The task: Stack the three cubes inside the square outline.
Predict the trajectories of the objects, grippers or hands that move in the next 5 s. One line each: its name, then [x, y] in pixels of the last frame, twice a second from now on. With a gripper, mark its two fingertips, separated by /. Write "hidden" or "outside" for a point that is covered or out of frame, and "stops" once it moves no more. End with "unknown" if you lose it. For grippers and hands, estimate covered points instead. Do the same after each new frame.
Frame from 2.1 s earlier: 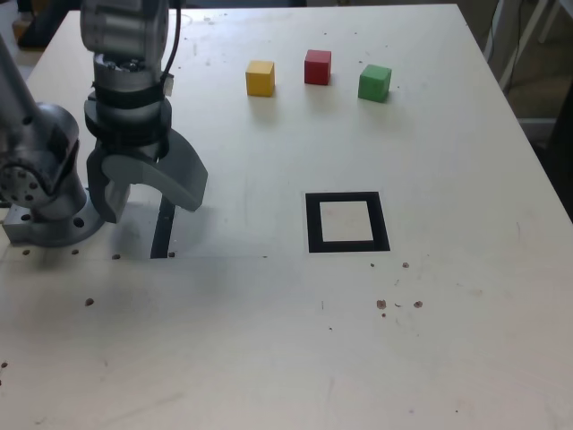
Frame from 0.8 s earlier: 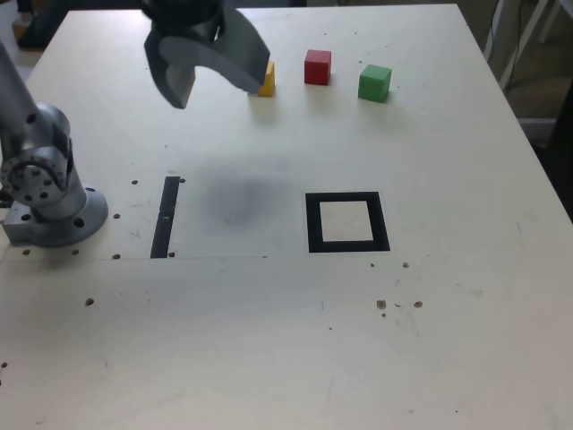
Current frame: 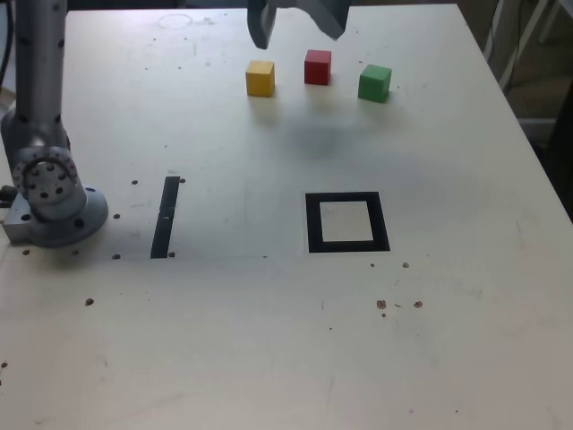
red cube: [318, 67] [318, 67] [318, 67] [318, 67] [318, 67] [318, 67] [319, 70] [321, 42] [316, 38] [305, 75] [323, 133]
gripper: [341, 52]/[273, 36] [345, 53]/[282, 38] [343, 72]/[285, 57] [348, 81]/[297, 67] [336, 79]/[301, 69] [333, 77]/[305, 69] [334, 81]/[313, 75] [337, 54]/[316, 49] [318, 11]/[293, 9] [322, 91]/[293, 87] [337, 179]/[307, 172]

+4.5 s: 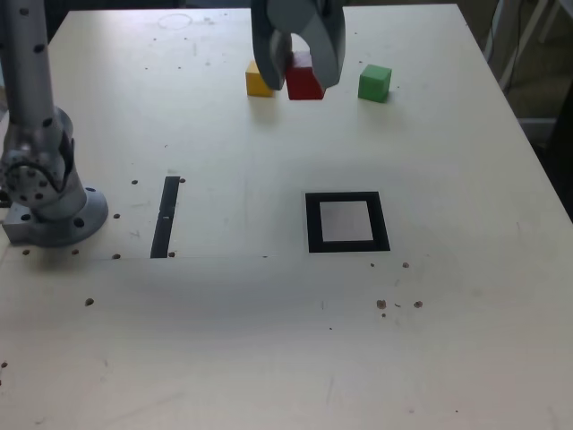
red cube: [305, 75] [323, 133] [340, 191] [343, 204] [345, 209] stops
gripper: [322, 91]/[293, 87] [337, 179]/[307, 172] [355, 207]/[327, 202] [362, 217]/[327, 211] [379, 225]/[329, 215] [401, 187]/[321, 176] [382, 141]/[304, 130] [316, 53]/[248, 40] [287, 53]/[227, 38] [289, 93]/[237, 80] [275, 91]/[248, 85]

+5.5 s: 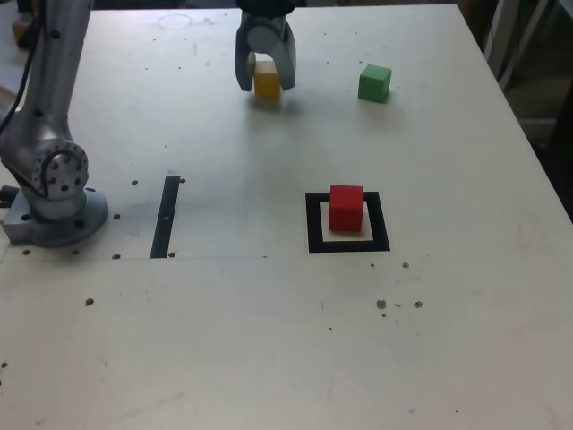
yellow cube: [267, 79] [267, 82] [296, 84] [316, 111] [325, 156] [338, 169] [341, 180] [347, 183] stops
gripper: [266, 88]/[258, 87] [267, 89]/[260, 88] [304, 58]/[296, 57] [315, 123]/[305, 121] [317, 165]/[308, 163] [335, 178]/[326, 177] [345, 199]/[330, 197] [405, 199]/[329, 190] [405, 189]/[323, 181] [394, 110]/[314, 104] [401, 68]/[329, 52]

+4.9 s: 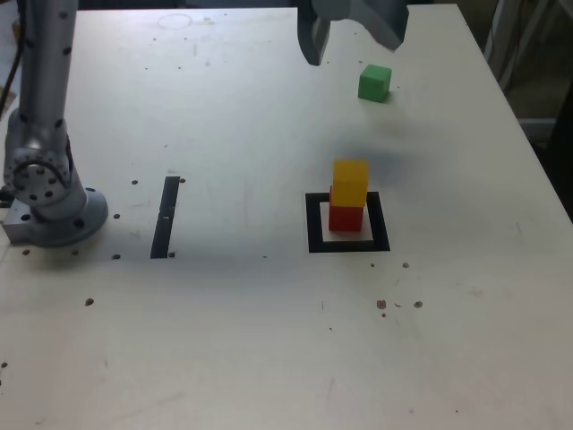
green cube: [375, 83] [375, 83] [375, 83] [375, 83] [373, 83] [375, 66] [377, 50] [369, 51] [344, 80] [319, 109] [339, 139]
gripper: [399, 66]/[325, 53] [404, 69]/[339, 46] [404, 74]/[347, 54] [400, 97]/[352, 78] [385, 97]/[360, 88] [382, 93]/[370, 90] [384, 71]/[377, 70] [374, 58]/[366, 56] [359, 90]/[349, 88] [315, 122]/[303, 120] [337, 149]/[325, 147]

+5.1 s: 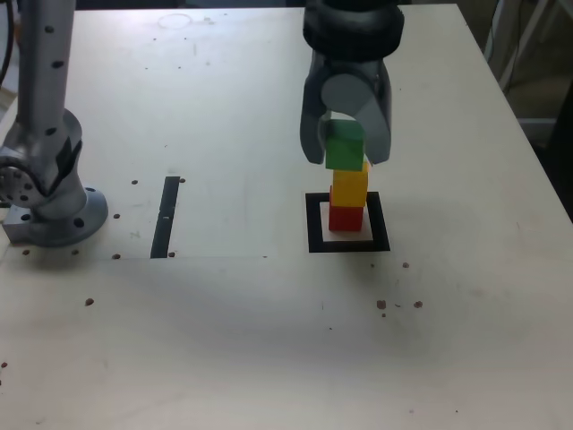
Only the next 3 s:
gripper: [345, 156]/[333, 154] [354, 157]/[342, 155] [359, 163]/[336, 159] [409, 160]/[327, 149] [390, 140]/[304, 131] [294, 130]/[207, 119] [231, 176]/[149, 159]

